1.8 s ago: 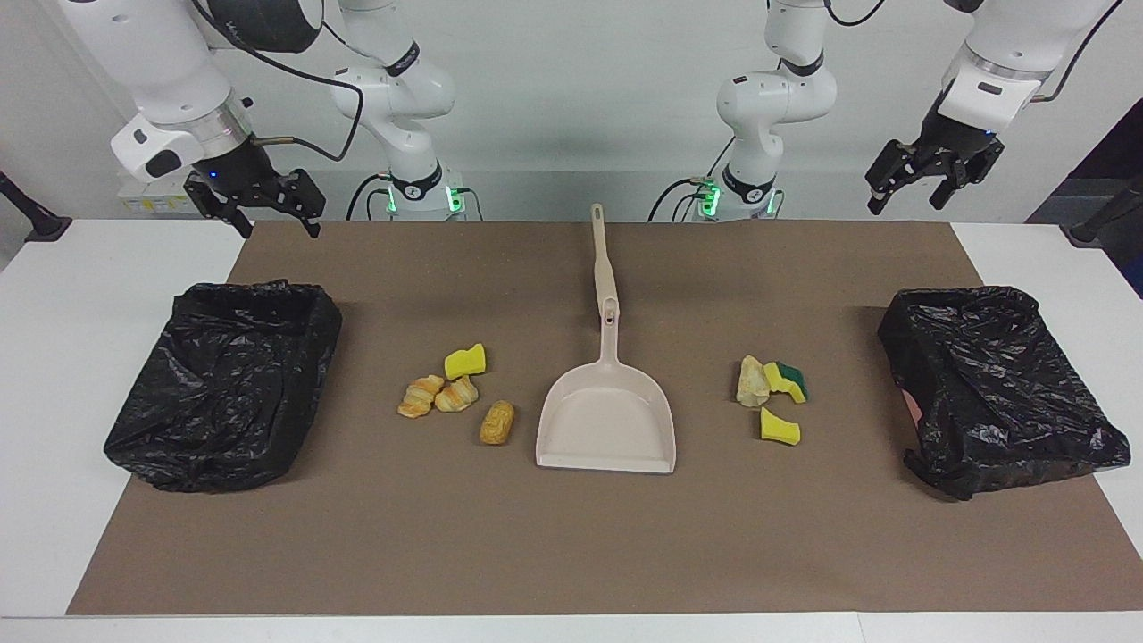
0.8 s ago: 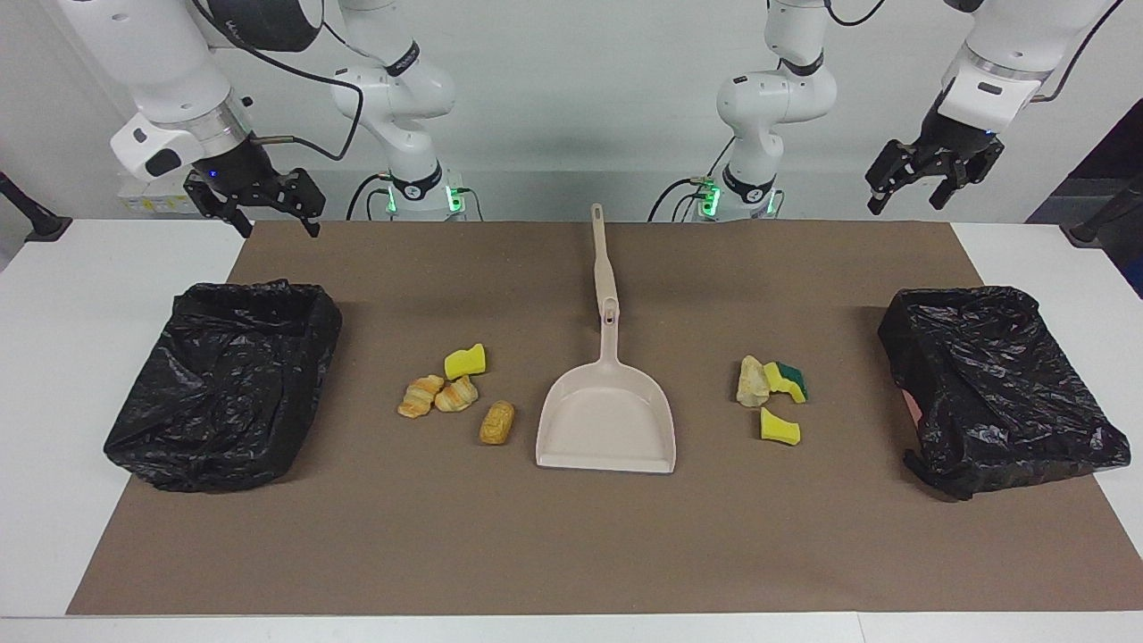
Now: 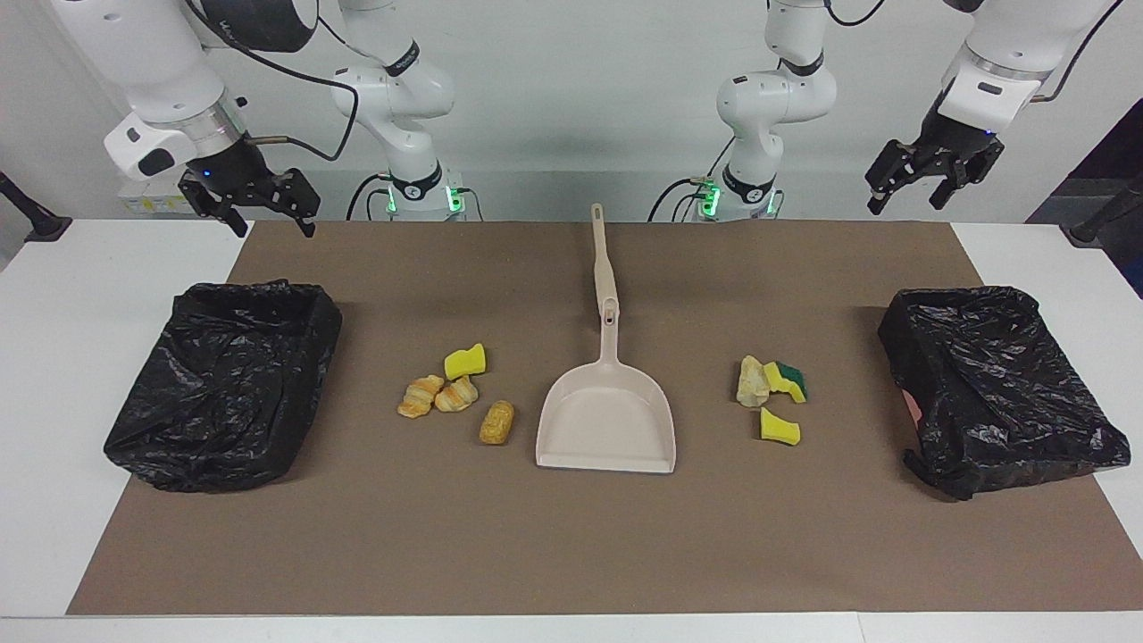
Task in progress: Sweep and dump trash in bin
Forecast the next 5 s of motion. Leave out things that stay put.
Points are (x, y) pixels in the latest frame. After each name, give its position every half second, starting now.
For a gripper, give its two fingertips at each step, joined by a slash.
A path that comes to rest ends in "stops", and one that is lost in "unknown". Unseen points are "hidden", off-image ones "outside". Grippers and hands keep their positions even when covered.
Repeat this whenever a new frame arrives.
beige dustpan: (607, 409) (607, 409) (607, 409) (607, 409) (607, 409) (607, 409) (607, 409) (612, 403) (598, 399) (553, 394) (526, 374)
robot's left gripper: (878, 210)/(935, 204) (878, 210)/(935, 205) (867, 261)/(926, 259) (780, 271)/(836, 273) (724, 224)/(774, 229) (706, 218)/(754, 222) (689, 218)/(736, 222) (682, 220)/(729, 224) (668, 225)/(715, 230) (600, 237)/(644, 244) (572, 235)/(614, 240)
robot's right gripper: (263, 237)/(326, 235) (351, 289)/(413, 283) (454, 336)/(512, 333) (535, 353)/(589, 354) (574, 353)/(625, 354) (580, 350)/(621, 351) (584, 339)/(620, 339) (593, 329)/(609, 327) (561, 325)/(577, 320) (474, 339)/(487, 328) (433, 343)/(441, 328)

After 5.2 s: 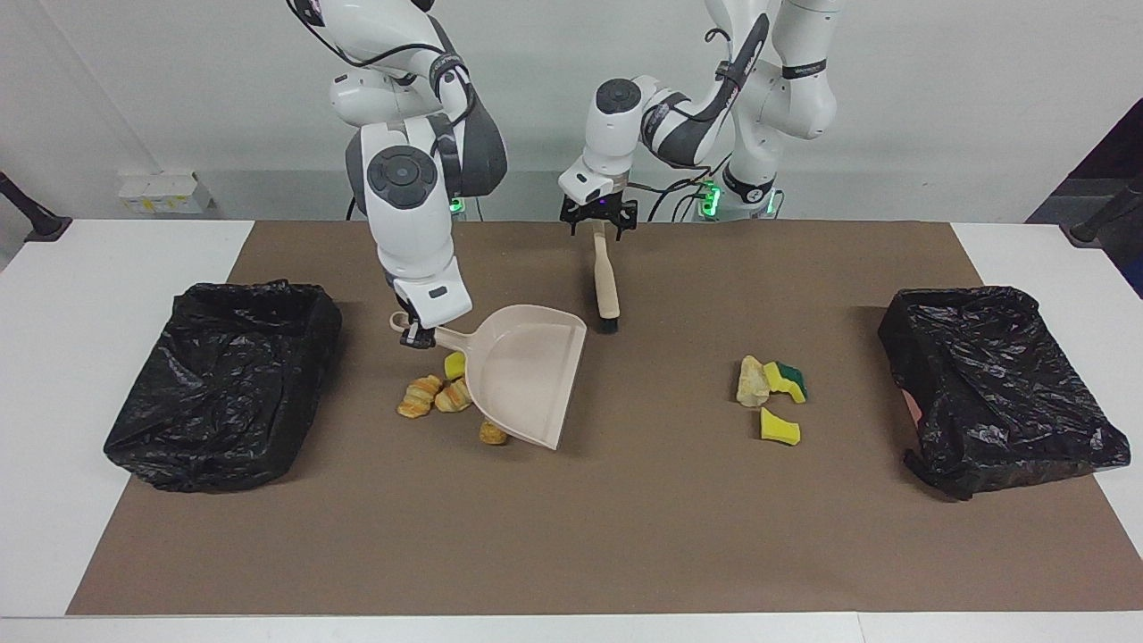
beige dustpan: (520, 366) (515, 358) (521, 356) (535, 354) (554, 354) (565, 355) (567, 356) (574, 358) (582, 361) (582, 362) (560, 364)
beige hand brush: (604, 273) (604, 273) (609, 280) (655, 303) (764, 332) (828, 363) (819, 379) (740, 368) (662, 337) (682, 318) (674, 293)
yellow and green sponge piece: (786, 380) (786, 380) (786, 380) (786, 380) (786, 380) (786, 380) (777, 376) (716, 357) (616, 336) (584, 342) (546, 344)
yellow sponge piece: (779, 427) (779, 427) (779, 427) (779, 427) (779, 427) (779, 427) (771, 426) (711, 412) (611, 388) (582, 385) (546, 387)
pastry with pale underside: (752, 380) (752, 380) (752, 380) (752, 380) (752, 380) (752, 380) (747, 380) (699, 372) (619, 358) (610, 354) (585, 352)
robot's left gripper: (573, 233)/(614, 238) (579, 235)/(610, 238) (596, 240)/(608, 242) (627, 252)/(640, 253) (740, 274)/(753, 274) (825, 315)/(839, 315) (800, 331)/(813, 331) (703, 315)/(716, 316) (626, 285)/(638, 287) (663, 266)/(677, 267) (656, 240)/(669, 239)
robot's right gripper: (429, 344)/(435, 329) (428, 344)/(432, 328) (430, 343)/(434, 327) (457, 346)/(459, 331) (481, 347)/(483, 332) (490, 347)/(492, 333) (491, 348)/(493, 334) (500, 351)/(503, 337) (508, 351)/(510, 337) (509, 352)/(511, 338) (482, 355)/(486, 341)

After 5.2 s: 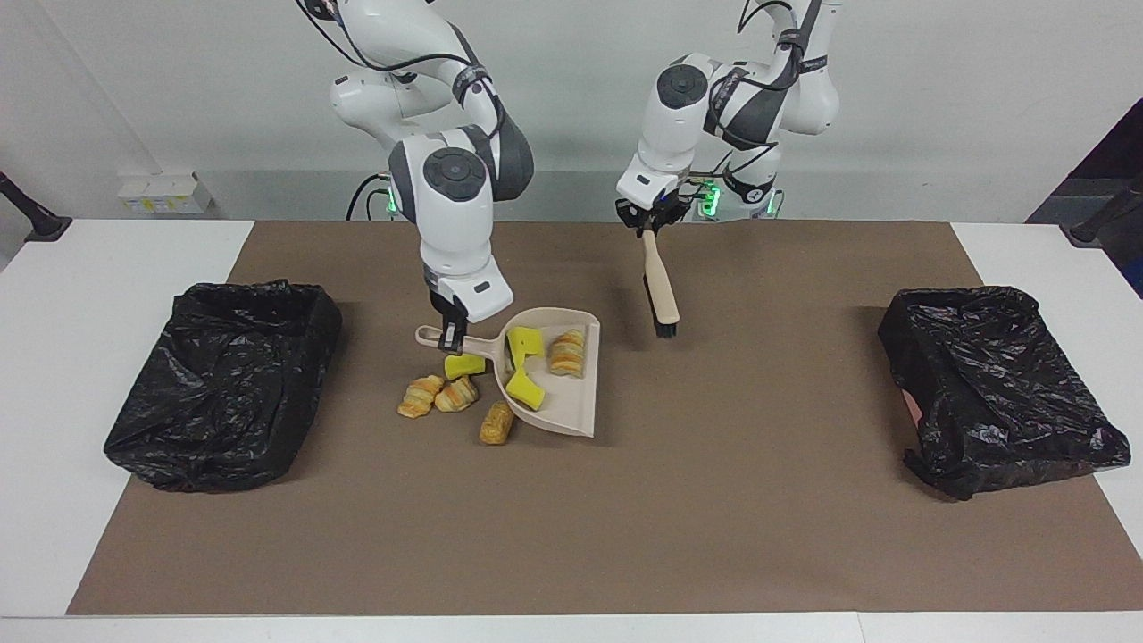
beige dustpan: (541, 366) (447, 356) (369, 347) (225, 352) (167, 355) (145, 357) (103, 351) (90, 347) (88, 345) (155, 347) (233, 351)
beige hand brush: (659, 279) (632, 286) stops
yellow and green sponge piece: (525, 343) (432, 334) (353, 325) (221, 329) (182, 333) (179, 336) (150, 329) (155, 337) (173, 363) hidden hidden
yellow sponge piece: (525, 389) (431, 383) (351, 375) (203, 373) (161, 376) (162, 379) (143, 372) (148, 372) (170, 416) (177, 423) (180, 425)
pastry with pale underside: (566, 352) (478, 340) (402, 329) (267, 340) (239, 357) (253, 373) (257, 379) (259, 379) (259, 379) hidden hidden
robot's left gripper: (631, 235)/(644, 234) (610, 245)/(622, 244) (614, 250)/(625, 249) (611, 255)/(630, 254) (627, 277)/(669, 271) (701, 300)/(746, 295) (774, 286)/(823, 281) (824, 256)/(878, 253) (853, 226)/(909, 225) (864, 230)/(922, 228) (861, 232)/(919, 229)
robot's right gripper: (445, 352)/(449, 337) (347, 352)/(352, 335) (222, 340)/(228, 323) (89, 327)/(100, 311) (36, 314)/(51, 299) (19, 304)/(31, 287) outside/(3, 272) outside outside/(0, 260) (10, 278)/(22, 259) (126, 299)/(137, 282)

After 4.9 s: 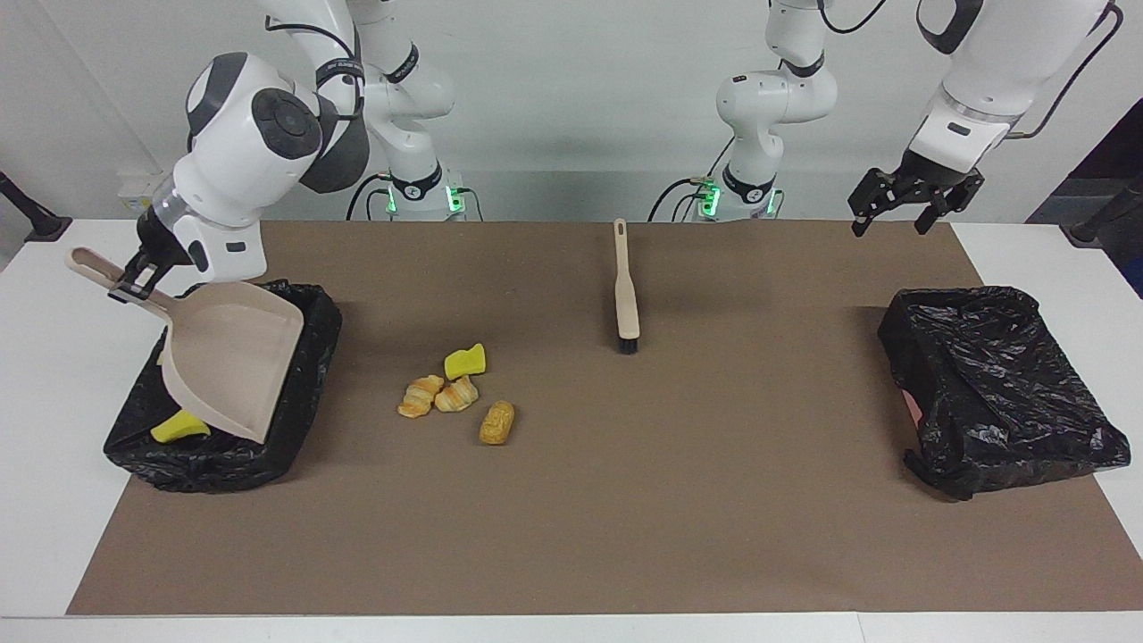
beige dustpan: (223, 350) (313, 355) (393, 392) (475, 413) (539, 440) (595, 480) (600, 489) stops
robot's right gripper: (116, 296)/(127, 280) (204, 317)/(216, 301) (298, 336)/(312, 323) (421, 336)/(438, 329) (517, 343)/(534, 341) (572, 394)/(588, 393) (570, 401)/(607, 397) (567, 368)/(618, 362) (599, 305)/(646, 304) (605, 267)/(648, 266) (602, 255)/(633, 254)

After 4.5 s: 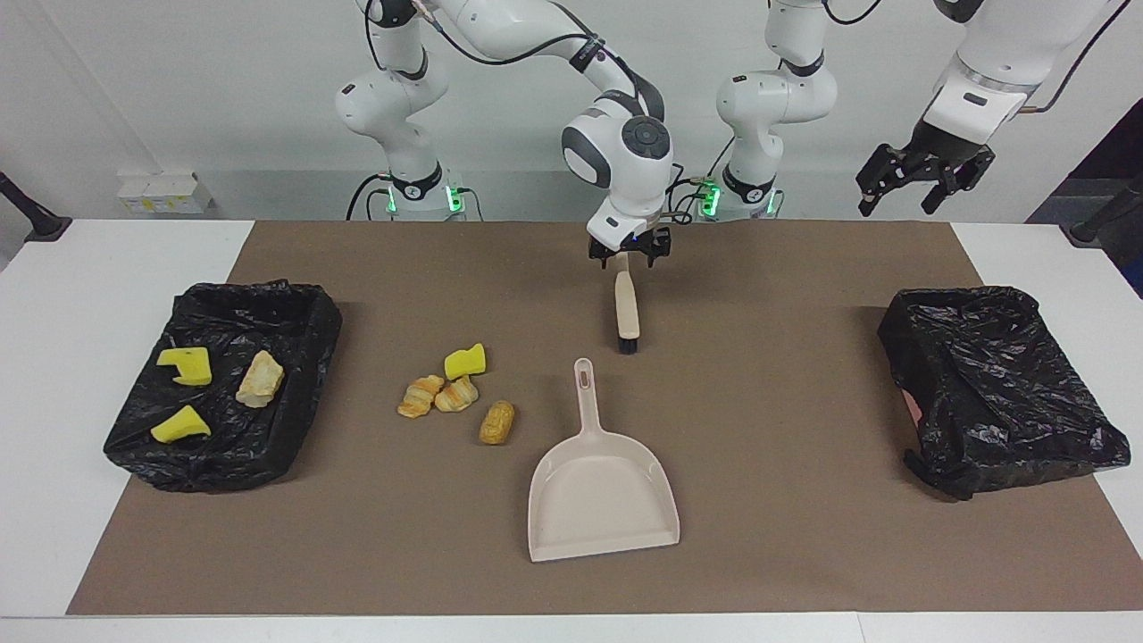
beige dustpan: (600, 489) (600, 489) (600, 489) (600, 489) (600, 489) (600, 489) (600, 489) (597, 483) (606, 456) (625, 418) (630, 393)
beige hand brush: (625, 291) (623, 292) (614, 288) (571, 272) (485, 291) (429, 322) (395, 342) (384, 356) (401, 362) (421, 366) (436, 363)
small striped croissant: (420, 395) (420, 395) (420, 395) (420, 395) (420, 395) (420, 395) (420, 395) (420, 395) (427, 395) (439, 395) (464, 394)
round striped pastry: (457, 395) (457, 395) (457, 395) (457, 395) (457, 395) (457, 395) (457, 395) (457, 395) (461, 394) (468, 393) (496, 391)
robot's left gripper: (868, 211)/(926, 209) (868, 211)/(926, 209) (834, 253)/(896, 256) (734, 313)/(794, 321) (626, 375)/(681, 384) (574, 385)/(626, 396) (560, 389)/(609, 399) (584, 388)/(602, 390) (637, 369)/(654, 376) (690, 355)/(702, 368) (708, 353)/(714, 367)
robot's right gripper: (605, 267)/(648, 266) (602, 255)/(633, 254) (609, 251)/(621, 251) (573, 219)/(585, 221) (494, 236)/(508, 238) (403, 273)/(417, 275) (373, 294)/(387, 295) (383, 304)/(396, 304) (388, 309)/(402, 309) (418, 315)/(431, 315) (452, 310)/(465, 310)

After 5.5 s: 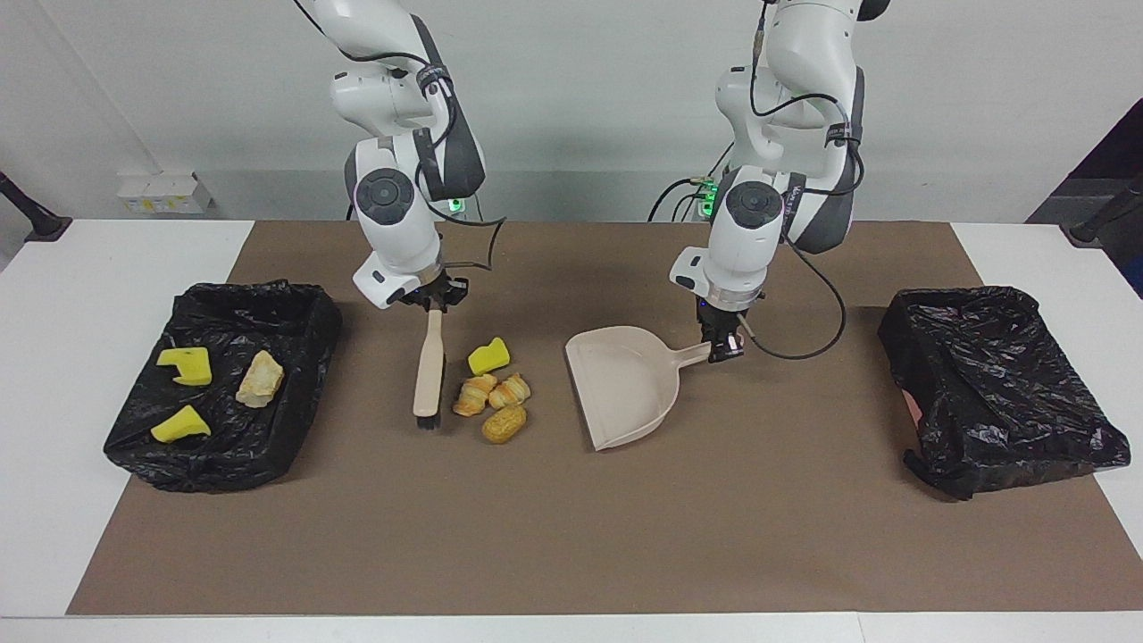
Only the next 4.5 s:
beige hand brush: (430, 364) (431, 367) (457, 374) (515, 376) (571, 364) (575, 350) (516, 341) (481, 339) (526, 341) (571, 347)
yellow sponge piece: (489, 355) (489, 355) (495, 354) (517, 348) (523, 347) (527, 347) (527, 347) (527, 347) (564, 351) (602, 364)
small striped croissant: (473, 395) (474, 395) (485, 394) (538, 392) (596, 386) (626, 385) (622, 382) (622, 372) (623, 368) (637, 379)
round striped pastry: (509, 391) (509, 391) (518, 389) (564, 379) (610, 365) (635, 358) (636, 356) stops
golden bread roll: (504, 423) (504, 423) (507, 423) (545, 426) (592, 429) (620, 430) (614, 423) (607, 411) stops
robot's right gripper: (430, 310)/(443, 310) (423, 311)/(437, 311) (450, 323)/(463, 322) (512, 326)/(525, 325) (570, 320)/(583, 318) (561, 300)/(574, 297) (503, 286)/(516, 286) (478, 286)/(491, 287) (511, 294)/(523, 294) (584, 301)/(597, 300)

